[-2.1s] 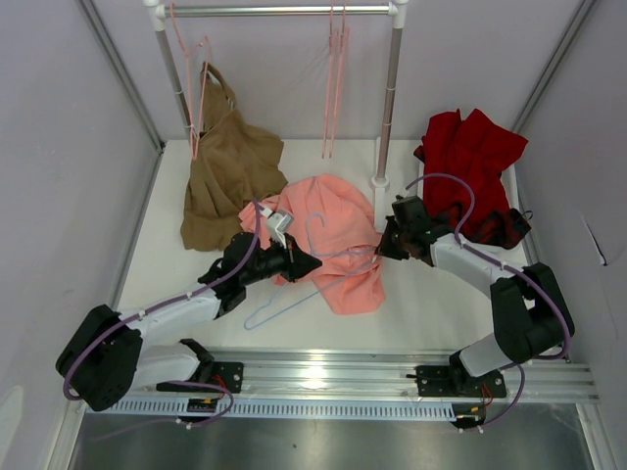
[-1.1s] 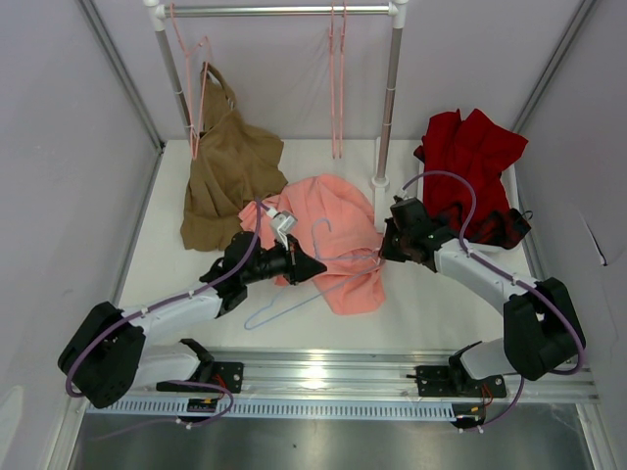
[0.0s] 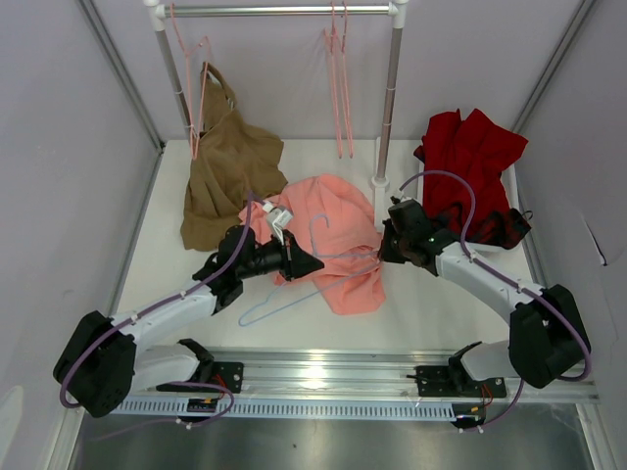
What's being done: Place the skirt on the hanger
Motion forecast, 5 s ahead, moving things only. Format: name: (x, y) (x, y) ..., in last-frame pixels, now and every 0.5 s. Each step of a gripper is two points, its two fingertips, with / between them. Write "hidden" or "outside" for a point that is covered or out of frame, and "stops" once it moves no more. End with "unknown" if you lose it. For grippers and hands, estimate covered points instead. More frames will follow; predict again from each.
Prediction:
salmon pink skirt: (323, 238) (323, 238) (323, 238) (327, 245) (329, 251) stops
light blue wire hanger: (308, 273) (307, 270) (320, 264) (339, 263) (344, 274) (347, 279) (347, 280) (348, 280) (352, 280) stops
robot's left gripper: (324, 264)/(324, 264) (324, 261)/(324, 261) (334, 255)/(334, 255) (355, 251)/(355, 251) (355, 266)/(355, 266) (354, 271)/(355, 271) (352, 271)/(352, 271) (354, 272)/(354, 272) (354, 272)/(355, 272) (350, 265)/(356, 269) (329, 268)/(337, 273)
robot's right gripper: (380, 254)/(380, 254) (380, 254)/(380, 254) (378, 257)/(378, 257) (380, 267)/(380, 267) (368, 281)/(388, 279) (364, 251)/(383, 252) (343, 246)/(356, 246) (347, 244)/(358, 246) (345, 246)/(350, 246) (353, 240)/(353, 240) (355, 239)/(355, 239)

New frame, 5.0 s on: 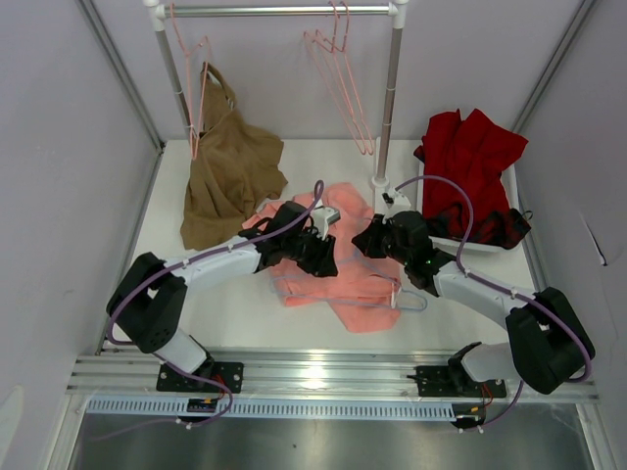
light blue wire hanger: (353, 277) (355, 274) (356, 268) (356, 268) (356, 270) (356, 269) (356, 268) (357, 266) (358, 263) (354, 256) (348, 250)
robot's right gripper: (355, 239)/(355, 239) (355, 240)/(356, 240) (350, 248)/(367, 248) (342, 253)/(354, 250) (348, 247)/(350, 247) (343, 249)/(348, 248) (344, 250)/(348, 248) (348, 243)/(349, 243) (350, 240)/(352, 239) stops

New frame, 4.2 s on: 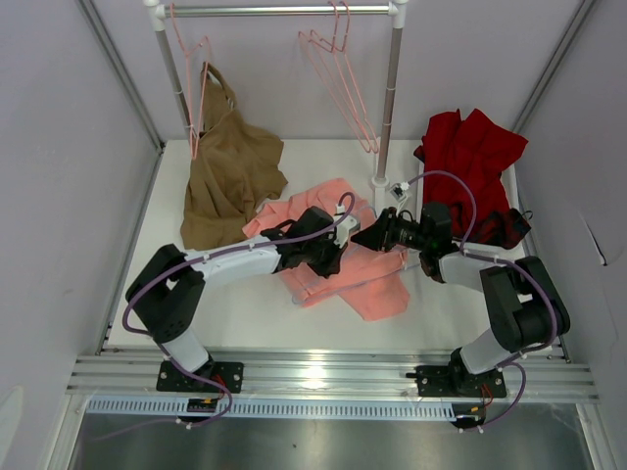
light blue wire hanger: (358, 259) (352, 253) (346, 247) (340, 241) (343, 235) (355, 250) (360, 260) (360, 263) (360, 263) (360, 265) (358, 271)
robot's left gripper: (337, 269)/(337, 269) (337, 268)/(337, 268) (338, 267)/(338, 267) (326, 251)/(326, 251) (324, 241)/(324, 241) (335, 255)/(335, 255) (338, 267)/(338, 267) (339, 272)/(339, 272) (340, 272)/(340, 272) (339, 274)/(339, 274) (336, 281)/(336, 281)
robot's right gripper: (350, 238)/(353, 237) (348, 240)/(354, 237) (351, 240)/(355, 235) (359, 250)/(363, 244) (360, 246)/(365, 241) (366, 228)/(378, 222) (363, 236)/(374, 230) (356, 245)/(364, 238) (359, 250)/(362, 247) (358, 251)/(361, 248) (354, 256)/(356, 254)

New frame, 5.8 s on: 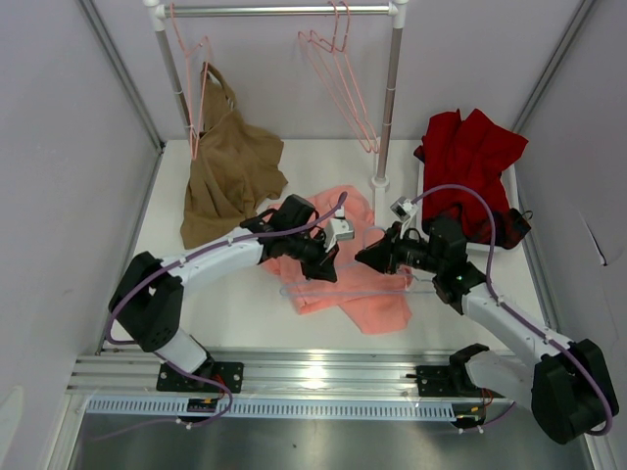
light blue wire hanger: (359, 272) (360, 264) (357, 252) (357, 252) (360, 255) (362, 260) (363, 263) (362, 263) (361, 261) (359, 261) (357, 266)
robot's left gripper: (336, 278)/(336, 278) (335, 268)/(335, 268) (331, 258)/(331, 258) (332, 259)/(332, 259) (334, 261)/(334, 261) (341, 271)/(341, 271) (340, 272)/(340, 272) (340, 272)/(340, 272) (336, 267)/(336, 267) stops
robot's right gripper: (355, 257)/(357, 254) (353, 259)/(365, 245) (370, 250)/(382, 239) (377, 227)/(375, 212) (381, 219)/(381, 205) (379, 206)/(386, 195) (354, 229)/(363, 216) (350, 238)/(361, 226) (352, 250)/(363, 239) (349, 251)/(359, 241) (348, 259)/(357, 250)

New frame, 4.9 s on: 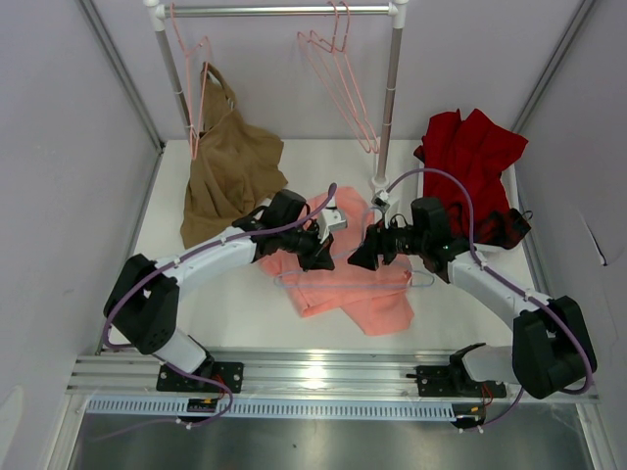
robot's left gripper: (334, 267)/(334, 267) (333, 268)/(333, 268) (333, 269)/(333, 269) (332, 262)/(333, 265) (296, 231)/(309, 240) (281, 292)/(299, 299) (276, 309)/(295, 317) (276, 290)/(288, 294) (278, 266)/(278, 266) (289, 258)/(289, 258) (289, 257)/(289, 257)
robot's right gripper: (348, 260)/(358, 250) (346, 258)/(354, 251) (346, 253)/(350, 249) (348, 251)/(351, 249) (353, 249)/(355, 248) (356, 245)/(357, 245) (355, 245)/(356, 245) (355, 245)/(356, 245) (359, 239)/(359, 239) (353, 245)/(353, 245) (353, 253)/(353, 252)

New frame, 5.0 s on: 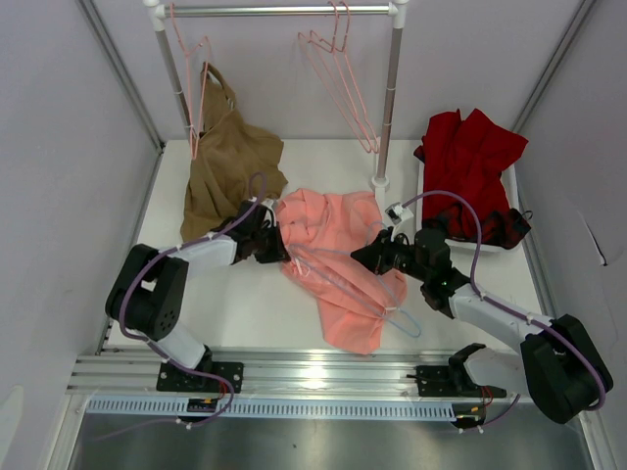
robot's left gripper: (288, 259)/(289, 259) (286, 271)/(294, 272) (299, 262)/(310, 267) (303, 264)/(314, 270) (307, 267)/(314, 271) (308, 266)/(308, 266) (290, 250)/(290, 250) (292, 245)/(292, 245) stops

